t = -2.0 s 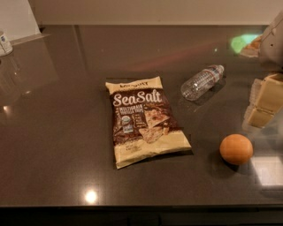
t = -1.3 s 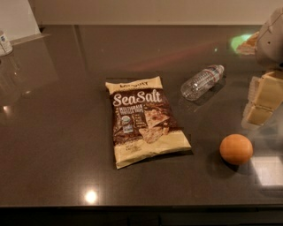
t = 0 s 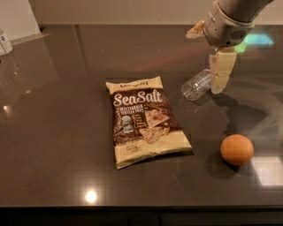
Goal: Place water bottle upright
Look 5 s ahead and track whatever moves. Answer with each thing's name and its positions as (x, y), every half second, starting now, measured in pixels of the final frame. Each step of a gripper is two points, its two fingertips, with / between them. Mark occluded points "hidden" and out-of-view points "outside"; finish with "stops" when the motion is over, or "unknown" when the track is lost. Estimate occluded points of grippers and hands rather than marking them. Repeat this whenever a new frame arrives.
clear plastic water bottle: (202, 83) (202, 83) (202, 83) (202, 83) (202, 83) (202, 83) (202, 83) (202, 80) (200, 73) (199, 60) (198, 51)
robot gripper: (216, 92)/(186, 36) (217, 86)/(182, 39) (221, 83)/(184, 41) (224, 81)/(186, 43) (226, 83)/(188, 46) (230, 88)/(190, 53) (226, 92)/(192, 64) (215, 88)/(196, 72) (210, 83)/(194, 67) (210, 69)/(191, 52) (209, 56)/(187, 40)

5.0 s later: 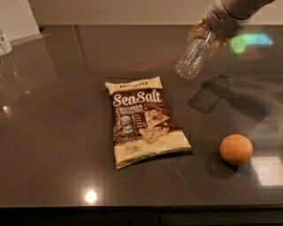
clear plastic water bottle: (198, 51) (193, 47) (194, 47) (196, 43) (196, 36) (196, 34) (195, 34) (194, 31) (195, 29) (194, 29) (195, 32)
robot gripper: (209, 56)/(187, 40) (205, 54)/(184, 36) (206, 53)/(184, 35) (208, 47)/(185, 33) (206, 40)/(185, 30) (202, 36)/(184, 28) (199, 30)/(182, 27) (198, 25)/(181, 24) (199, 21)/(183, 22) (198, 21)/(182, 22) (199, 25)/(183, 26)

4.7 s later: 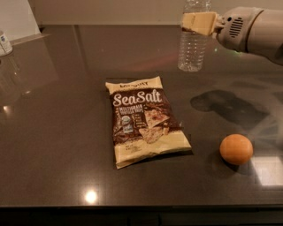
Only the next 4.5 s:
clear plastic water bottle: (194, 29) (196, 34) (198, 38) (200, 42) (199, 43) (199, 46) (200, 51) (199, 62) (199, 64) (199, 65)
robot gripper: (198, 21)/(182, 22) (200, 26)/(184, 28) (202, 31)/(186, 33) (203, 35)/(187, 38) (203, 38)/(187, 41) (203, 41)/(187, 44) (204, 45)/(188, 49) (203, 55)/(188, 60) (204, 57)/(188, 61) (204, 57)/(188, 62)

